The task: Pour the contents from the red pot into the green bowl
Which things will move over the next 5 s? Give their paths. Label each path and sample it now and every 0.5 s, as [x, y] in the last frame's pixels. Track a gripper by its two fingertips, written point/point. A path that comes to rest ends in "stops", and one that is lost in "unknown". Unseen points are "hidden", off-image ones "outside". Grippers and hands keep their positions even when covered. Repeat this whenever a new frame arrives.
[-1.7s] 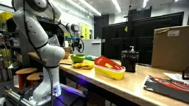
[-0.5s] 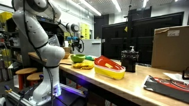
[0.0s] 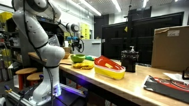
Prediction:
gripper: [79, 52]/[74, 51] [79, 52]/[74, 51] [79, 52]/[74, 51] [79, 52]/[74, 51] [79, 52]/[74, 51] [79, 52]/[74, 51] [79, 52]/[74, 51] [79, 52]/[74, 51] [79, 52]/[74, 51] [80, 50]/[74, 50] [82, 48]/[75, 48]

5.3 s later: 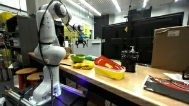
gripper: [84, 48]/[78, 48] [84, 49]/[79, 49] [84, 49]/[79, 49] [84, 51]/[79, 51] [81, 53]/[76, 52] [80, 55]/[75, 54] [79, 57]/[74, 57] [79, 58]/[74, 58] [78, 58]/[76, 58] [78, 58]/[77, 58] [78, 57]/[78, 57]

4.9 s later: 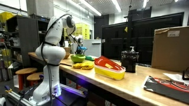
small red pot: hidden [78, 52] [80, 51] [81, 49] [80, 50] [78, 51] [77, 51] [80, 51] [80, 51] [79, 50] [78, 50]
gripper: [78, 57]/[77, 57] [79, 54]/[79, 54] [82, 51]/[81, 51] [82, 50]/[81, 49] [80, 51]/[79, 51] [77, 52]/[76, 52] [75, 51]/[74, 51] [79, 52]/[78, 52] [80, 51]/[79, 52] [77, 51]/[77, 52] [74, 50]/[74, 50]

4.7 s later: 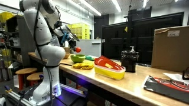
small red pot: [78, 50] [78, 51] [78, 52] [78, 52] [76, 51] [74, 48] [71, 47] [68, 49] hidden hidden hidden
gripper: [76, 50]/[75, 51] [74, 50]/[73, 51] [76, 52]/[75, 53] [77, 53]/[76, 53] [75, 53]/[74, 53] [72, 49]/[71, 49] [69, 47]/[68, 46] [71, 48]/[71, 47] [73, 49]/[72, 48] [72, 51]/[71, 50] [69, 50]/[68, 49]

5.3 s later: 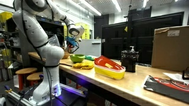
small red pot: [70, 46] [72, 48] [71, 47] [68, 43] [69, 42] [71, 42] [72, 44] [73, 45] [73, 46] stops
gripper: [68, 49]/[67, 48] [70, 50]/[69, 49] [69, 47]/[68, 47] [66, 41]/[65, 41] [68, 39]/[67, 39] [72, 39]/[71, 39] [74, 42]/[73, 42] [75, 42]/[74, 42] [74, 43]/[73, 43] stops

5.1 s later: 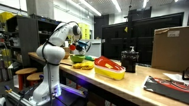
small red pot: [72, 47] [68, 44] [66, 41] [68, 42] [71, 44] [75, 48] [76, 52] [79, 51] hidden hidden hidden
gripper: [74, 44]/[73, 44] [71, 42]/[70, 42] [67, 38]/[66, 37] [66, 39]/[65, 38] [71, 41]/[69, 41] [74, 44]/[73, 45] [74, 48]/[73, 49] [76, 49]/[75, 50] [80, 48]/[79, 51] [85, 48]/[82, 53] [88, 47]/[84, 52]

